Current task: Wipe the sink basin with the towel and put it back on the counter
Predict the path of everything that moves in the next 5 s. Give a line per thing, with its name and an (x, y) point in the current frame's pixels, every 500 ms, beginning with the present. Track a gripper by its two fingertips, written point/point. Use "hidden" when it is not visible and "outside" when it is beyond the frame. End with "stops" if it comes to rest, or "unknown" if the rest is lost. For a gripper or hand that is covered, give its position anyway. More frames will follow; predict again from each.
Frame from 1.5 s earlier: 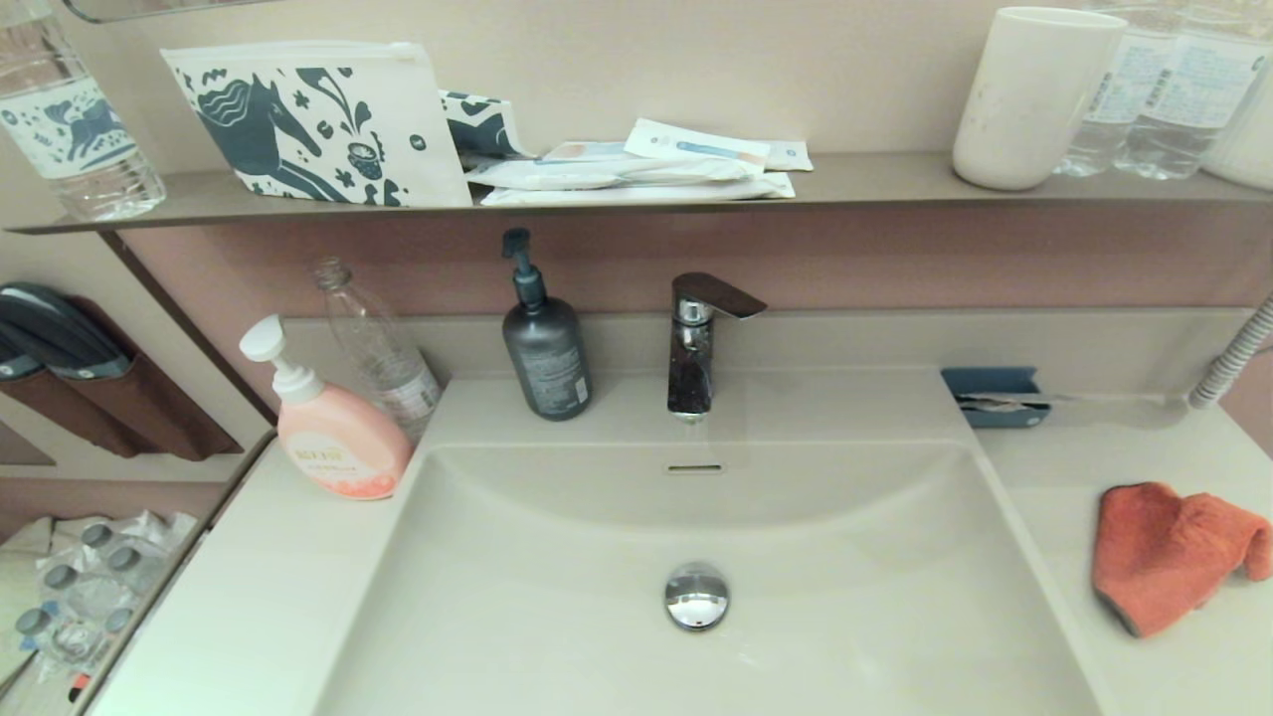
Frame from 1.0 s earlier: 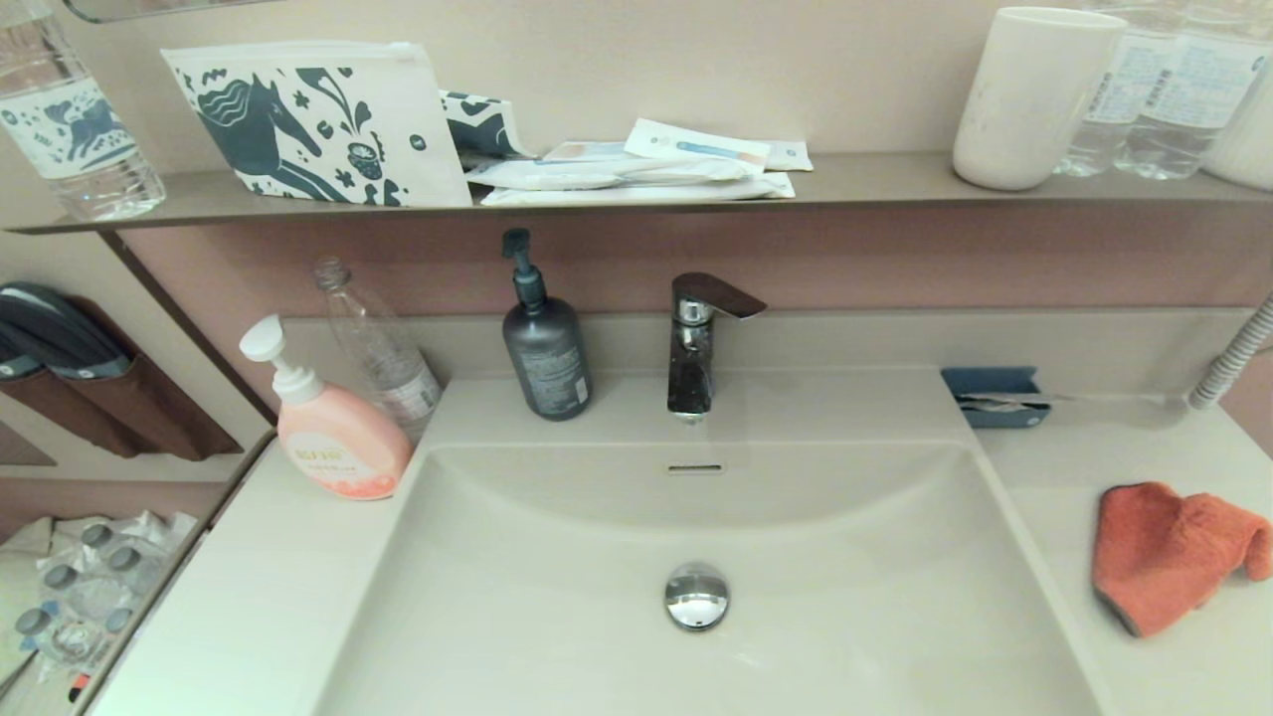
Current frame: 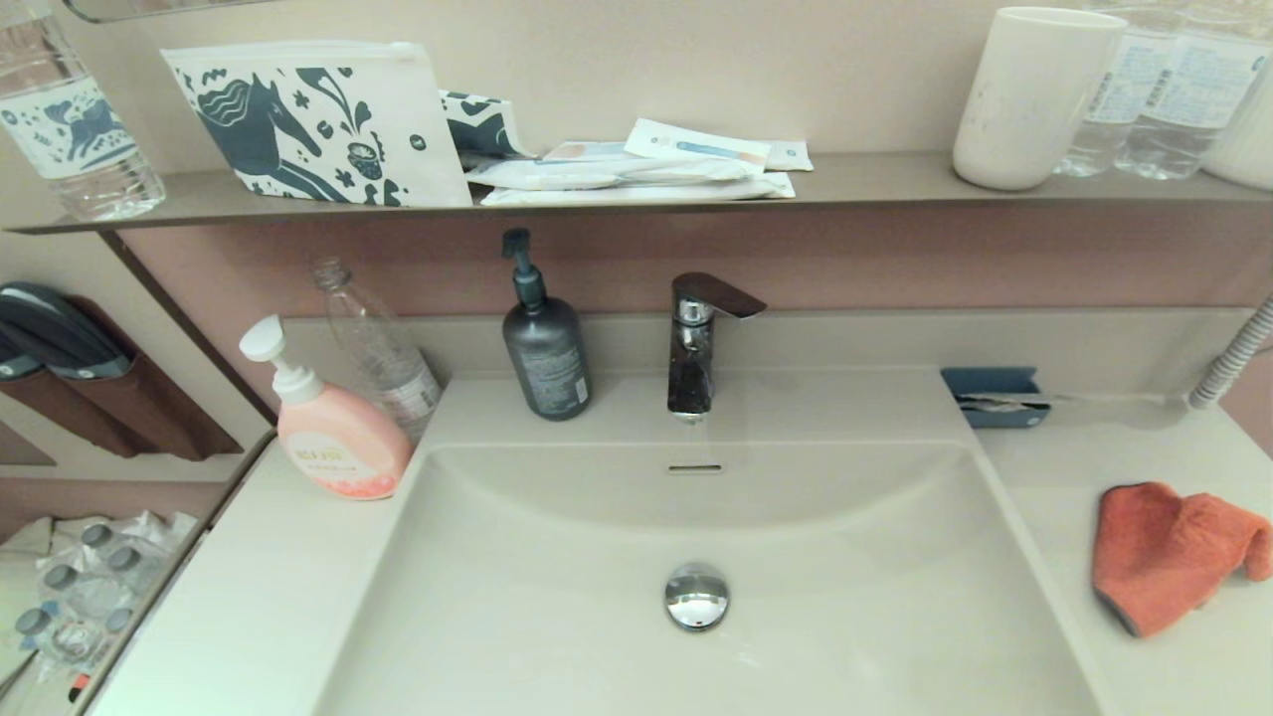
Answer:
robot's left gripper: outside outside (141, 576)/(143, 577) (308, 432)/(310, 433) (491, 371)/(493, 371) (614, 354)/(616, 355) (703, 359)/(705, 359) (762, 356)/(764, 357) (773, 347)/(775, 347) (769, 335)/(771, 336) (760, 327)/(762, 327)

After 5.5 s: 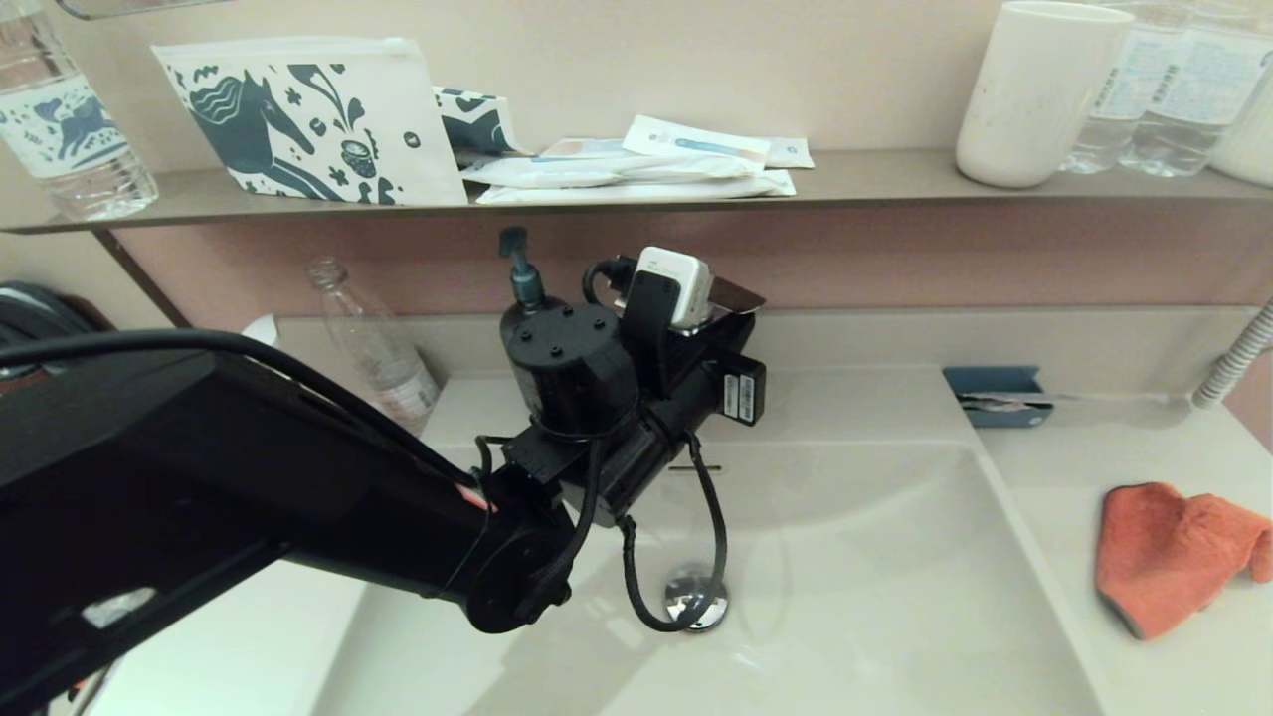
robot's left gripper: (759, 316)/(761, 316) (757, 307)/(759, 308) (755, 300)/(756, 300) (749, 282)/(751, 283) (753, 270)/(755, 271) (750, 274)/(752, 275) (769, 309)/(771, 310) (727, 290)/(729, 290) (604, 376)/(606, 378) (367, 413)/(369, 414) (115, 443)/(119, 444)

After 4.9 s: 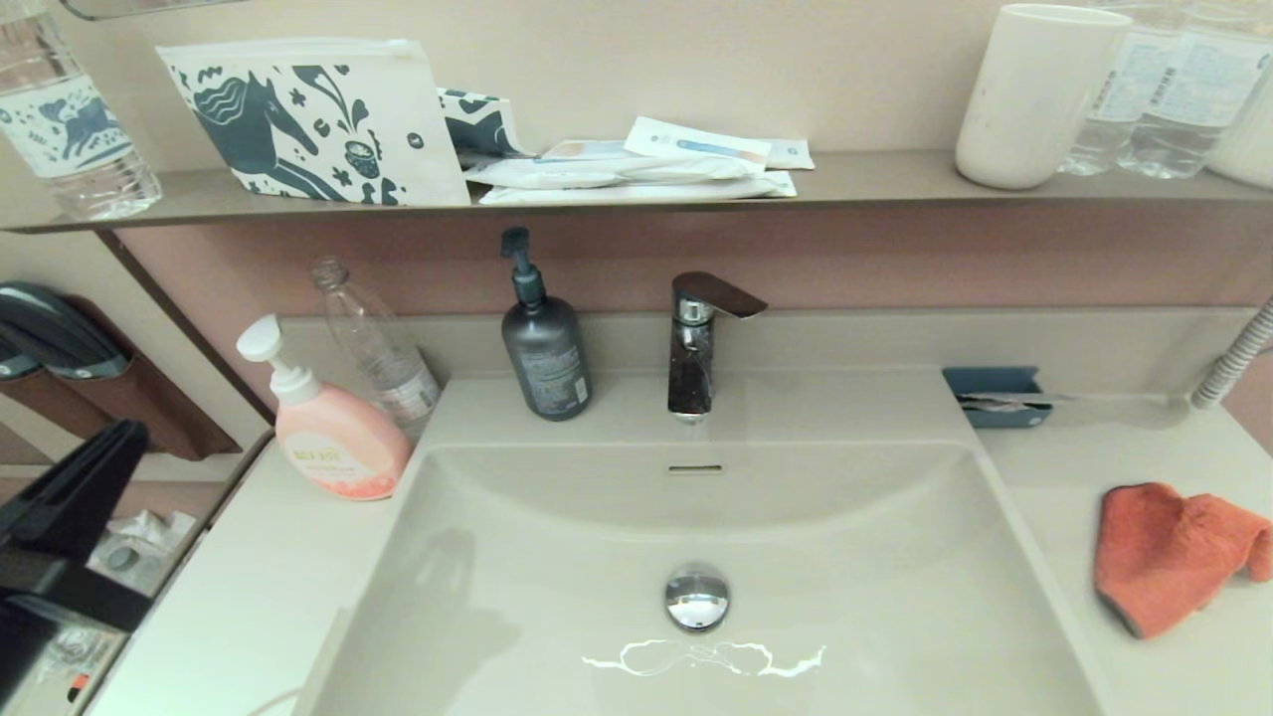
robot's left gripper: (148, 434)/(151, 434) outside outside outside outside stops

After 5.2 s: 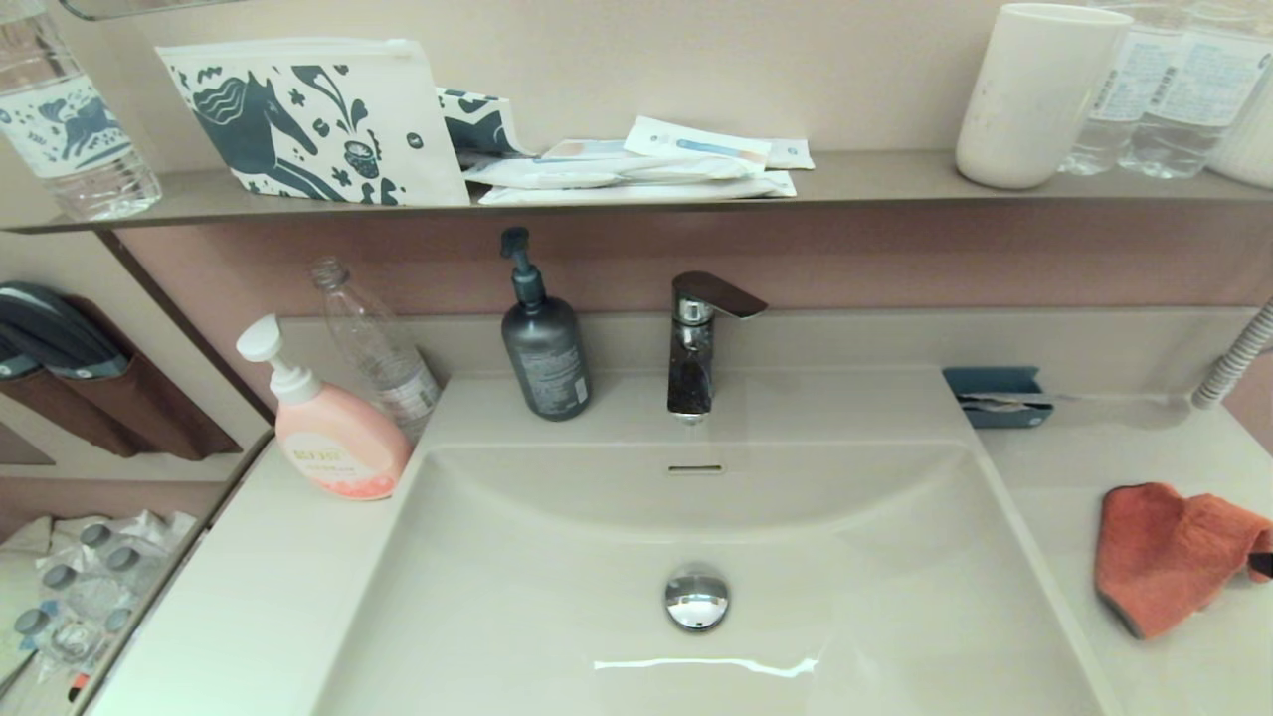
orange towel: (1178, 555) (1176, 556) (1175, 556) (1175, 557) (1198, 538) (1222, 507) (1100, 561) (967, 621) (870, 667) (802, 696) (724, 706)
robot's right gripper: (1247, 551)/outside (1187, 551)/outside (1138, 517)/(1254, 507) (1147, 532)/(1203, 528) (1220, 492)/(1227, 491) (1253, 451)/(1261, 451) (1145, 504)/(1153, 506) (947, 569)/(954, 571) (863, 635)/(870, 636) (791, 701)/(797, 702) outside

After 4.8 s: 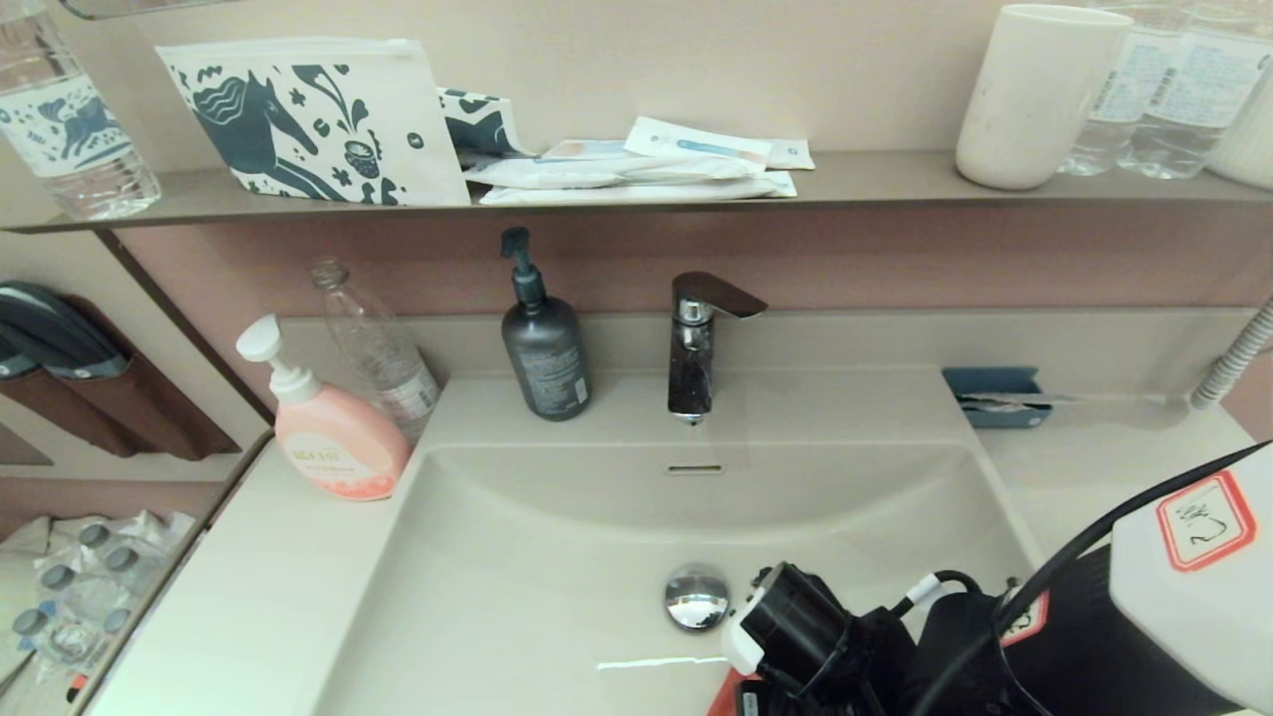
orange towel: (762, 708) (667, 703) (594, 677) (570, 626) (579, 575) (613, 565) (673, 567) (724, 565) (774, 563) (803, 578) (824, 599)
robot's right gripper: outside outside (588, 661)/(593, 661) (562, 602)/(567, 601) (587, 554)/(592, 553) (632, 549)/(636, 548) (704, 552)/(709, 552) (781, 561)/(786, 561) (827, 589)/(832, 588) (824, 612)/(829, 611) (864, 621)/(870, 620)

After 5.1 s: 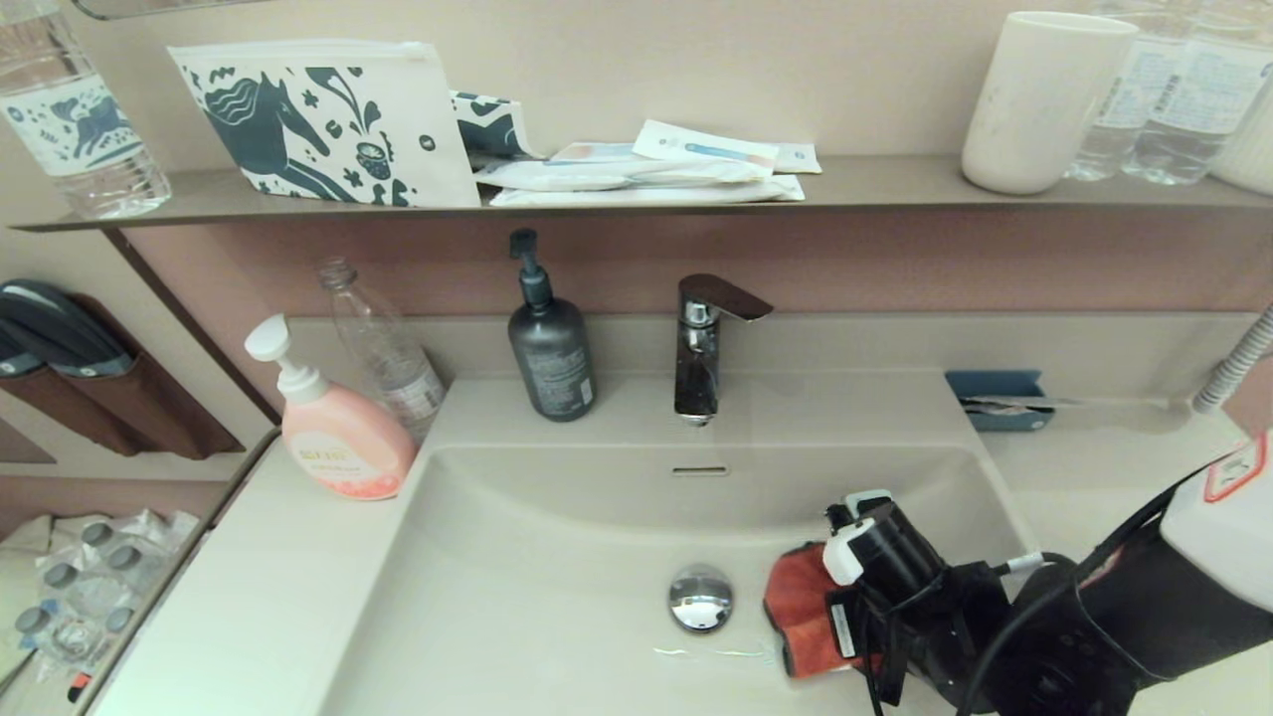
orange towel: (829, 605) (845, 586) (861, 567) (876, 573) (891, 629) (839, 656) (752, 672) (682, 673) (621, 648) (603, 612) (597, 576)
robot's right gripper: (883, 631)/(889, 630) (892, 548)/(898, 548) (885, 511)/(890, 511) (887, 563)/(893, 563) (912, 623)/(918, 623) (860, 668)/(867, 667) (761, 677)/(767, 676) (682, 679)/(688, 679) (626, 652)/(631, 651) (599, 603)/(604, 603) (623, 565)/(627, 564)

